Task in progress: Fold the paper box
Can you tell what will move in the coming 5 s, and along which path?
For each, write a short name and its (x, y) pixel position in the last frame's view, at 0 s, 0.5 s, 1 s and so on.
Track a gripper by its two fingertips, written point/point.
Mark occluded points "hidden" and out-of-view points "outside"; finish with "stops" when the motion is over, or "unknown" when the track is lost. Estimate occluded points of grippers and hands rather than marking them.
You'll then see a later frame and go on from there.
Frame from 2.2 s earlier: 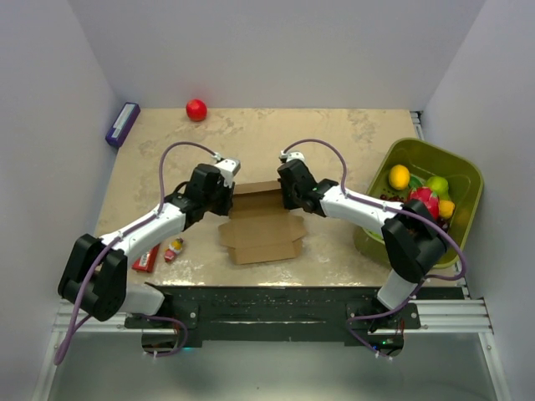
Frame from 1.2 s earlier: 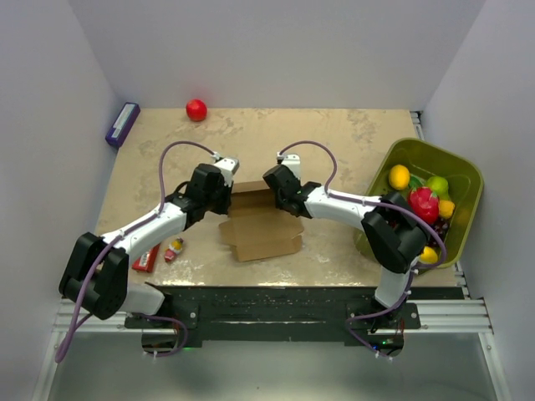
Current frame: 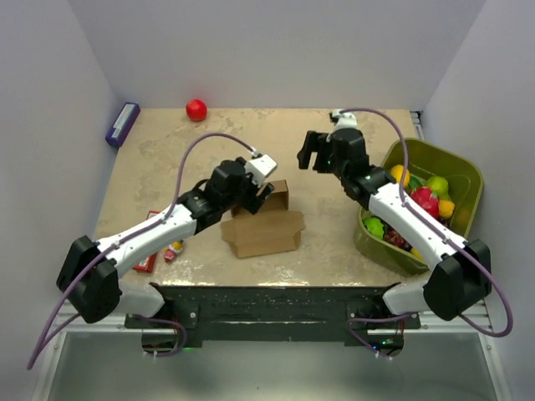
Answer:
brown cardboard box: (262, 221) (262, 221) (263, 225) (266, 208) (268, 201) (269, 202) (272, 197) (279, 186) (287, 190) (289, 197) (288, 198)
robot's left gripper: (246, 179)/(263, 195) (255, 179)/(269, 198) (251, 183)/(256, 189) (240, 179)/(243, 181) (239, 185)/(242, 187) (240, 188)/(244, 190) (237, 180)/(256, 192) (231, 171)/(253, 184) (234, 171)/(255, 186) (228, 171)/(249, 183) (208, 184)/(232, 191)
robot's right gripper: (298, 156)/(323, 156) (301, 127)/(325, 130) (297, 131)/(318, 134) (304, 147)/(326, 148) (301, 197)/(320, 199) (291, 203)/(306, 204) (298, 191)/(298, 191) (306, 180)/(306, 180) (314, 177)/(314, 177) (301, 182)/(321, 177) (305, 148)/(335, 144)

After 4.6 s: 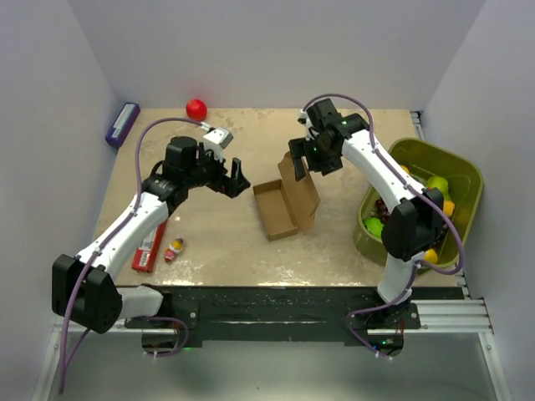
small pink and yellow toy: (174, 250) (174, 250) (174, 250) (174, 251) (179, 259) (187, 266) (188, 265) (191, 264) (208, 244) (237, 216) (272, 199)
robot's left gripper: (227, 171)/(249, 183) (202, 190)/(226, 197) (177, 223)/(204, 225) (171, 243)/(197, 244) (177, 253)/(192, 253) (193, 257)/(199, 258) (177, 257)/(206, 258) (183, 266)/(211, 265) (195, 260)/(207, 260) (237, 202)/(247, 197) (271, 200)/(280, 195)
robot's right gripper: (298, 178)/(322, 173) (319, 133)/(350, 132) (334, 132)/(357, 136) (334, 130)/(356, 130) (333, 130)/(356, 130) (335, 130)/(357, 130) (332, 134)/(353, 133) stops

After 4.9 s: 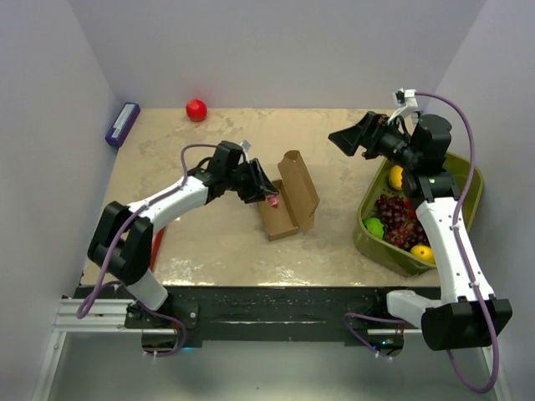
small pink and yellow toy: (271, 198) (277, 204) (281, 208) (282, 209) (282, 209) (282, 209) (282, 208) (286, 206) (289, 208) stops
robot's left gripper: (268, 197)/(277, 192) (273, 205)/(283, 200) (271, 194)/(292, 186) (237, 177)/(259, 171) (232, 189)/(245, 187) (242, 193)/(251, 192) (251, 192)/(258, 191) (254, 190)/(261, 190) (238, 196)/(256, 197) (229, 172)/(250, 178) (225, 161)/(244, 167)
robot's right gripper: (331, 135)/(350, 134) (331, 135)/(350, 134) (330, 136)/(349, 136) (321, 142)/(340, 144) (309, 153)/(322, 155) (297, 177)/(309, 178) (287, 182)/(297, 184) (287, 182)/(297, 183) (288, 177)/(310, 177) (296, 162)/(321, 157) (282, 184)/(296, 175)

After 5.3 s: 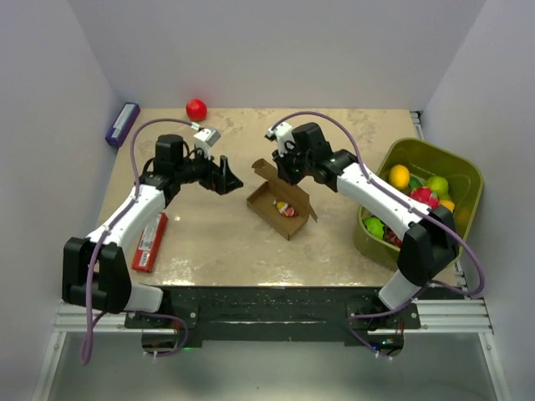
brown cardboard box: (282, 200) (271, 204) (268, 210) (268, 210) (272, 210) (273, 206) (272, 204) (272, 205) (271, 204) (269, 202) (273, 192)
small pink and yellow toy: (284, 208) (270, 217) (268, 221) (268, 223) (272, 223) (277, 221) (278, 219) (278, 219) (278, 218) (277, 216) (280, 211)
robot's left gripper: (225, 172)/(242, 183) (212, 178)/(231, 194) (218, 183)/(234, 199) (229, 181)/(239, 193) (240, 189)/(240, 189) (240, 189)/(240, 189) (238, 190)/(238, 190) (238, 190)/(238, 190) (237, 190)/(237, 190) (237, 187)/(237, 187) (241, 171)/(241, 171)
robot's right gripper: (279, 175)/(280, 174) (267, 176)/(267, 176) (264, 182)/(264, 182) (264, 182)/(264, 182) (267, 179)/(267, 179) (275, 177)/(290, 163) (299, 196)/(320, 185) (300, 192)/(312, 186) (301, 195)/(308, 191) (303, 194)/(304, 193) (303, 171)/(304, 170)

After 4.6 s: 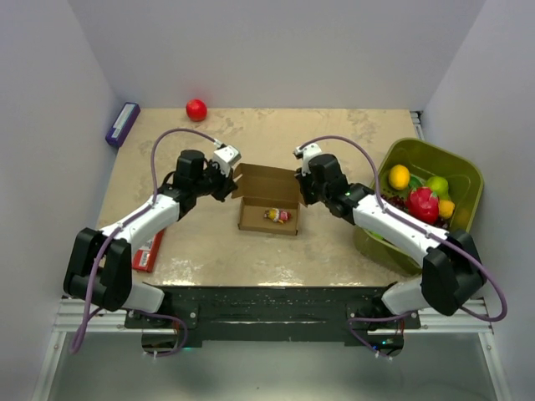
brown cardboard box: (269, 199) (274, 190) (279, 183) (280, 188) (282, 194) (284, 200) (285, 203) stops
small pink and yellow toy: (278, 216) (280, 209) (283, 204) (284, 205) (286, 208) stops
robot's left gripper: (237, 186)/(237, 186) (244, 169)/(244, 169) (253, 171)/(253, 171) (256, 178)/(256, 178) (257, 188)/(257, 188) (257, 192)/(257, 192) (256, 194)/(257, 194) (245, 205)/(259, 209) (241, 206)/(263, 217) (237, 178)/(258, 189) (252, 189)/(267, 193)
robot's right gripper: (302, 189)/(303, 189) (304, 168)/(304, 168) (308, 175)/(309, 175) (309, 179)/(310, 179) (309, 191)/(312, 191) (302, 196)/(323, 198) (301, 199)/(325, 196) (281, 175)/(302, 172) (273, 183)/(291, 180) (273, 184)/(291, 181) (275, 195)/(293, 192)

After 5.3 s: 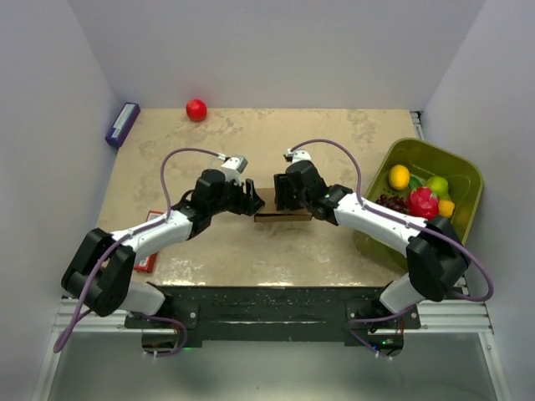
brown cardboard box: (283, 205) (284, 206) (284, 209) (284, 210) (284, 210) (284, 210) (288, 211) (290, 213) (291, 214) (291, 216) (291, 219)
robot's left gripper: (250, 198)/(263, 202) (249, 192)/(262, 196) (263, 202)/(272, 204) (241, 200)/(258, 204) (232, 218)/(247, 221) (240, 210)/(254, 214) (245, 210)/(258, 214) (248, 211)/(261, 215) (233, 201)/(251, 205) (246, 202)/(263, 204) (250, 215)/(262, 217)
robot's right gripper: (276, 200)/(293, 197) (280, 188)/(301, 185) (282, 207)/(301, 204) (280, 201)/(302, 196) (279, 199)/(302, 194) (280, 200)/(303, 195) (280, 202)/(303, 198) (281, 202)/(303, 199) (285, 203)/(308, 199) (300, 201)/(324, 199) (302, 215)/(325, 214)

